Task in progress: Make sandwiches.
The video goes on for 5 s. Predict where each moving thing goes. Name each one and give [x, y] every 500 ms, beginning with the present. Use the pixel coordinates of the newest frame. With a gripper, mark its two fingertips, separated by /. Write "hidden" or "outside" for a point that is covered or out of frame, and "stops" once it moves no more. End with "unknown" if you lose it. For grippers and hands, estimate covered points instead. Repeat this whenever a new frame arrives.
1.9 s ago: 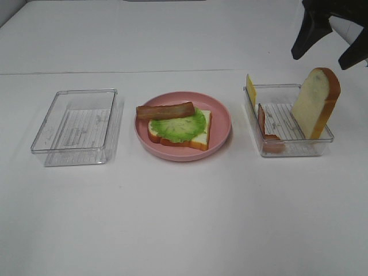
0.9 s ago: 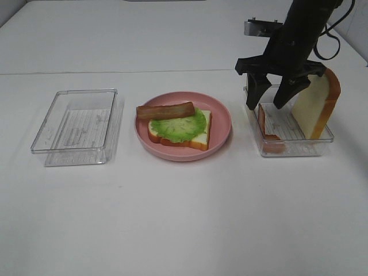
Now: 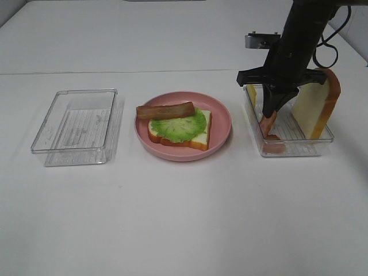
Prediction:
bacon strip: [269, 132] [259, 104] [218, 72] [155, 72] [145, 95] [160, 105] [177, 113] [186, 117] stops
black robot gripper: [267, 117]/[270, 116] [258, 83]/[262, 82] [221, 51]/[225, 51] [159, 50]/[162, 52] [148, 72]/[152, 74] [168, 86]/[172, 88] [192, 99]/[196, 100] [185, 104]/[218, 111] [208, 80]/[246, 80] [224, 80]/[259, 77] [238, 83]/[269, 80]

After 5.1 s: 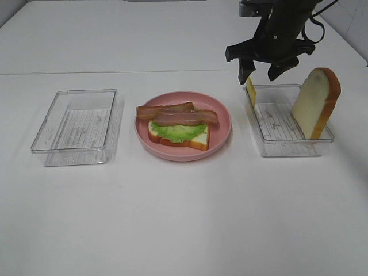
yellow cheese slice: [251, 95] [253, 95] [254, 88] [232, 66] [188, 63] [155, 93] [154, 116] [161, 124] [166, 129] stops
black robot gripper: [241, 84]/[271, 81] [248, 90]/[261, 88] [252, 85]/[255, 84] [232, 60]/[235, 60] [187, 54]/[191, 55] [153, 84]/[156, 85] [153, 104]/[162, 105] [162, 105]/[186, 105] [176, 95]/[211, 92] [232, 66]/[272, 59] [302, 53]/[346, 45]

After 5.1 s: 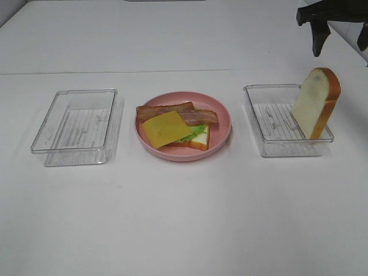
white bread slice: [316, 103] [316, 103] [316, 103] [310, 103] [294, 78] [245, 60] [191, 71] [167, 84] [171, 99] [175, 108] [177, 112]
black robot gripper: [316, 56]/[361, 50] [319, 68]/[358, 69] [314, 86]/[343, 86] [313, 85]/[331, 83] [303, 58]/[317, 58] [260, 40]/[273, 44] [208, 53]/[220, 60] [184, 70]/[194, 78] [186, 87]/[197, 94] [184, 92]/[206, 113] [198, 98]/[229, 117]

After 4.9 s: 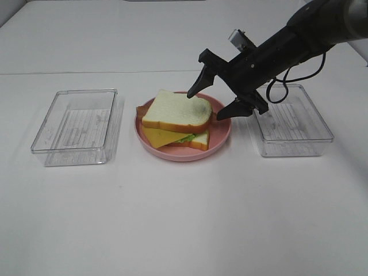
black robot gripper: [188, 97]/[217, 119] [224, 99]/[262, 109] [269, 71]/[315, 73] outside outside outside outside outside outside outside outside

